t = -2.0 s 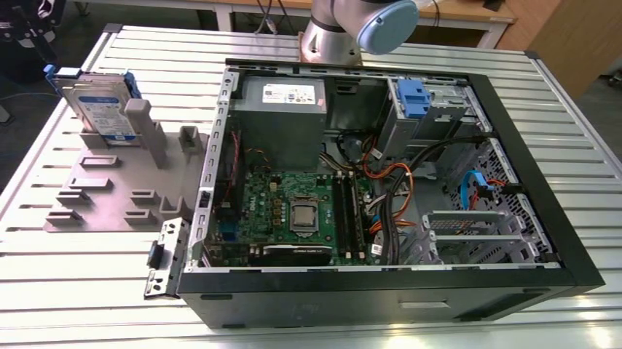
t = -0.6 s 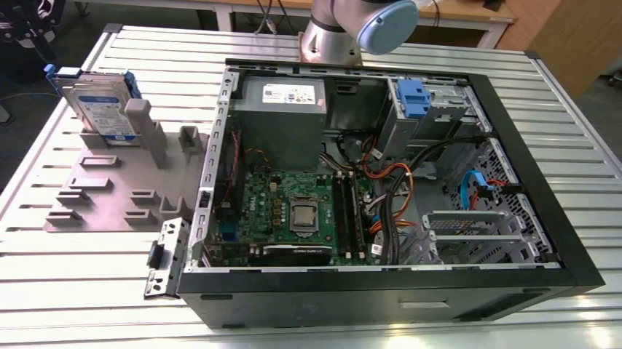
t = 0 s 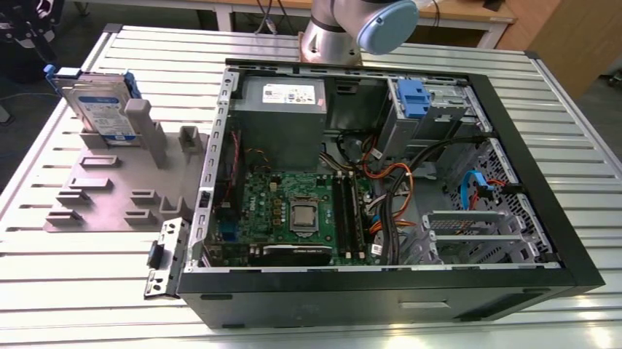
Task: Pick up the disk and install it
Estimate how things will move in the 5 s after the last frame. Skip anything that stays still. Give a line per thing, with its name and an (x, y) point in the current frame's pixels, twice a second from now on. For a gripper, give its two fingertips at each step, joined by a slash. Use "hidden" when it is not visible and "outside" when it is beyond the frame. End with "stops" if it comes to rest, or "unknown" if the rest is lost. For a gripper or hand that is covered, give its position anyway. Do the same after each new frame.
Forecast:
gripper: (51, 57)/(51, 57) (51, 57)/(51, 57) (50, 57)/(50, 57) (50, 58)/(50, 58) (53, 59)/(53, 59) (56, 59)/(56, 59) (56, 60)/(56, 60) (57, 61)/(56, 62) (60, 60)/(57, 63) (63, 55)/(53, 68) (66, 53)/(51, 73)

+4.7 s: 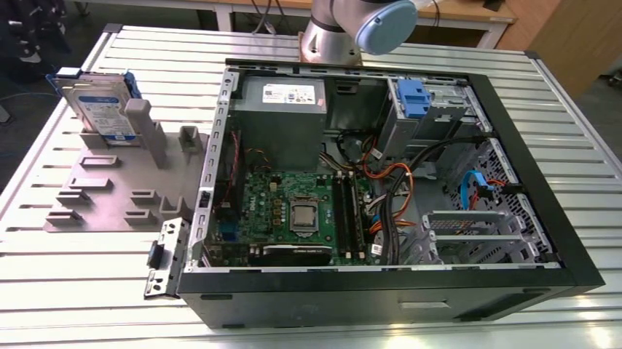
gripper: (65, 53)/(50, 70) (68, 53)/(52, 75) (71, 58)/(56, 80) (73, 63)/(59, 85) (74, 66)/(61, 88) (77, 71)/(64, 92) (80, 77)/(69, 95) stops

